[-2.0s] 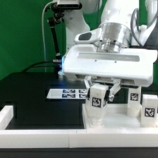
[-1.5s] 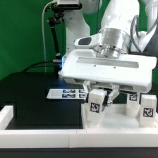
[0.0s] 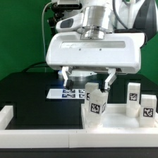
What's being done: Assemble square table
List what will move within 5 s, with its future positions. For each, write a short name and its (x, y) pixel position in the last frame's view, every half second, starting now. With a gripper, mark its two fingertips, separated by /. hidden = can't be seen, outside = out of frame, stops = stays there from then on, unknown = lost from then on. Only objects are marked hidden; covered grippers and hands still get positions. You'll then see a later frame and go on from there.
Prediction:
gripper: (72, 87)/(103, 90) (77, 88)/(106, 90) (75, 91)/(103, 93) (83, 96)/(111, 100) (90, 97)/(101, 100) (91, 97)/(96, 100) (101, 97)/(96, 99) (108, 98)/(99, 101) (99, 98)/(106, 106) (91, 99)/(106, 104) (95, 100)/(101, 104)

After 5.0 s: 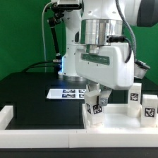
white table leg with tags: (95, 109) (96, 109) (97, 109) (97, 109) (97, 109) (98, 109) (98, 110) (98, 110) (98, 110) stops
gripper: (95, 100)/(101, 104) (103, 102)/(99, 104) (106, 102)/(99, 106) (98, 102)/(103, 107) (86, 99)/(109, 104) (91, 100)/(99, 103) (95, 100)/(93, 103) (99, 100)/(96, 104) (93, 98)/(104, 104) (86, 98)/(109, 103) (93, 99)/(102, 102)

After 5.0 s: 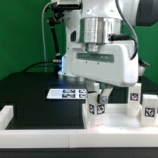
gripper: (93, 99)/(102, 102) (100, 100)/(98, 102) (104, 101)/(98, 102) (99, 99)/(107, 103) (91, 99)/(110, 103) (96, 100)/(102, 102) (98, 100)/(92, 102) (97, 100)/(93, 103) (87, 100)/(105, 104) (86, 101)/(105, 105) (90, 102)/(96, 104)

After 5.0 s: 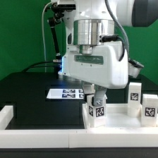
gripper: (90, 102)/(96, 104) (98, 101)/(94, 103) (102, 100)/(94, 104) (100, 99)/(106, 105) (92, 100)/(111, 106) (99, 102)/(105, 105) (106, 102)/(104, 105) (106, 104)/(99, 106) (108, 102)/(98, 106) (116, 72)/(105, 73) (116, 73)/(105, 75)

